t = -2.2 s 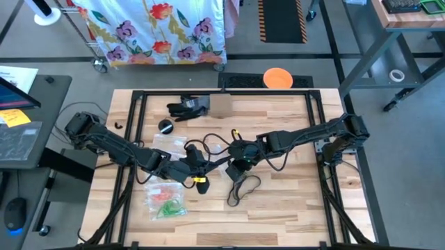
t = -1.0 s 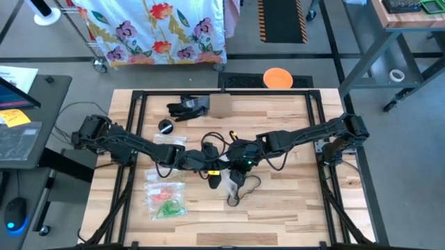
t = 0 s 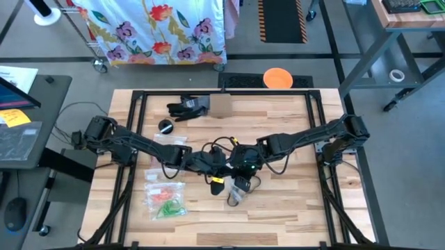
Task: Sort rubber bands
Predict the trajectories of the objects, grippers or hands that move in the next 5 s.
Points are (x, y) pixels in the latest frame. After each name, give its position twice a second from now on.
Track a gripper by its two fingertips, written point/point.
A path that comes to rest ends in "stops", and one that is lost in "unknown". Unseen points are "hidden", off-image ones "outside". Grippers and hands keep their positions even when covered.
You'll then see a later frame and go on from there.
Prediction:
clear zip bag of black bands: (234, 184) (233, 179) (239, 174) (237, 175) (235, 181) (234, 184) (232, 186) (231, 188) (230, 195) stops
robot's left gripper: (234, 173)/(234, 173) (232, 182)/(232, 182) (230, 176)/(230, 176) (233, 173)/(233, 173) (235, 175)/(235, 179) (230, 171)/(230, 180) (223, 168)/(223, 177) (213, 174)/(213, 183) (210, 169)/(211, 178) (214, 176)/(214, 184) (217, 177)/(217, 182)
robot's right gripper: (235, 180)/(235, 180) (235, 180)/(235, 180) (234, 179)/(234, 179) (234, 181)/(234, 181) (233, 186)/(233, 186) (233, 186)/(233, 186) (234, 191)/(234, 191) (233, 188)/(233, 188) (239, 201)/(239, 201) stops

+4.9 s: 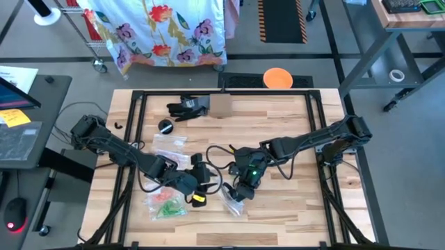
clear zip bag of black bands: (229, 196) (228, 195) (225, 194) (226, 193) (226, 192) (225, 178) (236, 166) (245, 159) (246, 167) stops
robot's left gripper: (216, 176)/(217, 184) (216, 183)/(216, 183) (215, 185)/(215, 185) (216, 186)/(216, 186) (215, 190)/(215, 190) (207, 170)/(208, 178) (196, 178)/(197, 186) (228, 179)/(228, 186) (233, 180)/(235, 186) (232, 183)/(234, 189) (229, 182)/(229, 182)
robot's right gripper: (237, 202)/(237, 202) (235, 198)/(235, 198) (232, 196)/(232, 196) (230, 193)/(230, 193) (232, 192)/(232, 192) (226, 175)/(226, 175) (251, 170)/(251, 169) (258, 151)/(258, 150) (255, 154)/(256, 153) (256, 156)/(256, 155) (260, 155)/(260, 154)

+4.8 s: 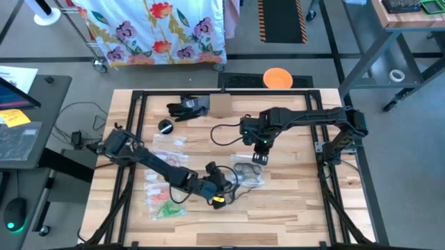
clear zip bag of black bands: (247, 170) (247, 170) (247, 170) (247, 170) (247, 170) (247, 170) (247, 170) (247, 170) (247, 170) (244, 169) (230, 170)
thick black rubber band: (234, 190) (232, 190) (233, 190) (232, 190) (230, 189) (198, 156) (202, 157) (205, 158) (206, 160) (203, 162) (202, 169)
robot's left gripper: (231, 185)/(231, 185) (226, 188)/(226, 189) (225, 185)/(228, 194) (224, 187)/(225, 187) (222, 185)/(222, 185) (201, 153)/(201, 153) (197, 145)/(197, 145) (199, 148)/(199, 148) (200, 150)/(200, 150) (200, 152)/(200, 152) (206, 166)/(206, 166)
robot's right gripper: (258, 155)/(258, 154) (260, 156)/(260, 155) (260, 158)/(260, 157) (251, 157)/(252, 156) (231, 154)/(232, 154) (251, 155)/(251, 155) (248, 181)/(250, 171) (245, 187)/(247, 178) (247, 186)/(248, 179) (247, 180)/(248, 176) (236, 171)/(236, 171)

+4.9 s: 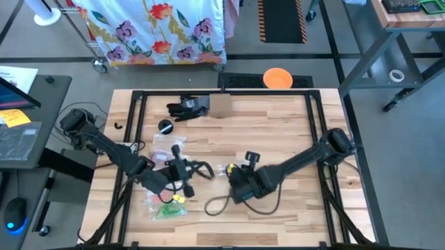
clear zip bag of black bands: (232, 171) (223, 166) (216, 163) (214, 155) (215, 149) (219, 151) (220, 152) (223, 154) (234, 157) (247, 159) (244, 166)
thick black rubber band: (202, 169) (202, 167) (204, 164) (208, 161) (211, 159) (212, 158) (213, 157) (213, 159) (221, 161) (238, 160) (234, 167)
robot's left gripper: (205, 161)/(205, 161) (209, 166)/(209, 166) (214, 169)/(214, 169) (215, 166)/(215, 166) (213, 160)/(213, 160) (213, 155)/(213, 155) (217, 157)/(217, 157) (216, 157)/(217, 161) (208, 160)/(210, 166) (204, 168)/(205, 174) (219, 182)/(219, 188)
robot's right gripper: (240, 169)/(240, 169) (219, 175)/(219, 175) (210, 164)/(210, 164) (206, 156)/(206, 156) (211, 159)/(211, 159) (210, 166)/(210, 166) (209, 172)/(209, 172) (217, 157)/(217, 157) (224, 159)/(224, 159) (243, 157)/(243, 157) (239, 169)/(239, 169)

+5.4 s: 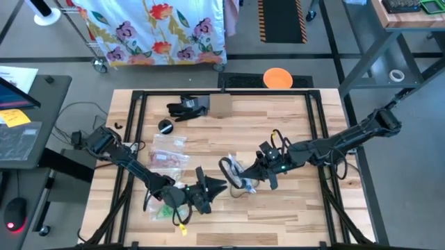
clear zip bag of black bands: (241, 174) (241, 174) (241, 175) (242, 177) (243, 178) (242, 180) (242, 181) (243, 181) (245, 191) (246, 194) (241, 194)
thick black rubber band: (231, 173) (234, 174) (234, 176) (235, 177) (236, 177) (236, 178) (235, 178) (233, 177) (233, 183) (234, 188) (233, 192)
robot's left gripper: (226, 181)/(227, 186) (229, 184)/(229, 188) (229, 187)/(229, 189) (233, 186)/(233, 188) (236, 183)/(236, 185) (238, 173)/(238, 173) (234, 182)/(234, 182) (232, 180)/(232, 180) (236, 181)/(236, 181) (238, 190)/(238, 190) (237, 195)/(237, 195)
robot's right gripper: (240, 175)/(240, 175) (241, 175)/(241, 175) (241, 177)/(241, 177) (242, 179)/(242, 179) (243, 178)/(243, 178) (243, 177)/(243, 177) (242, 175)/(242, 175) (241, 178)/(241, 178) (233, 186)/(233, 186) stops

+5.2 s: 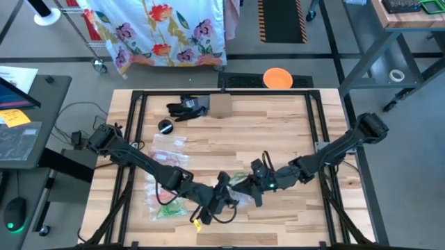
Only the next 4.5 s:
clear zip bag of black bands: (238, 194) (238, 190) (236, 188) (239, 189) (238, 187) (233, 184) (231, 182) stops
thick black rubber band: (232, 194) (236, 194) (234, 190) (235, 191) (234, 189) (232, 186) (231, 184) (230, 183) (230, 184) (230, 186)
robot's left gripper: (235, 201)/(235, 201) (236, 192)/(236, 192) (238, 184)/(238, 184) (241, 188)/(241, 188) (234, 193)/(234, 193) (225, 186)/(225, 186) (207, 176)/(207, 176) (219, 172)/(219, 172) (221, 178)/(221, 178) (229, 170)/(229, 170)

